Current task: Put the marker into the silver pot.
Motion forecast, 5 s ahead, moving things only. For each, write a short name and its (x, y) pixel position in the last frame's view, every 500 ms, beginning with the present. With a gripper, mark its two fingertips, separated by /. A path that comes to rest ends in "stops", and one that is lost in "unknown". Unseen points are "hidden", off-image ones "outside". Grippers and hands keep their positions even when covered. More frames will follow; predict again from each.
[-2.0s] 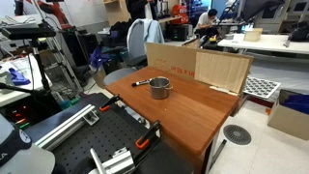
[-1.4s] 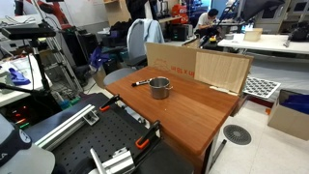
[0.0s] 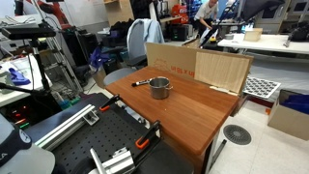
gripper: outside (119, 26)/(112, 23) (124, 53)/(120, 49) (133, 65)/(130, 60) (135, 68)/(132, 65) (142, 72)/(138, 70) (146, 78)/(142, 77) (146, 79)/(142, 78) (148, 82)/(144, 81) (150, 84)/(146, 83) (151, 83)/(149, 83)

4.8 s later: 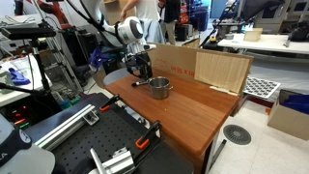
black and white marker: (144, 82) (144, 83) (145, 79) (145, 73) (148, 62) (156, 59) (162, 62) (162, 71) (162, 79) (161, 83) (161, 85)
gripper: (151, 84)/(148, 83) (151, 83)/(150, 84) (152, 83)/(150, 83) (154, 72)/(153, 72) (156, 59)/(154, 58) (167, 57)/(166, 55) (172, 58)/(171, 56) (172, 66)/(171, 64) (171, 75)/(170, 73) (167, 78)/(166, 74) (166, 77)/(164, 71)

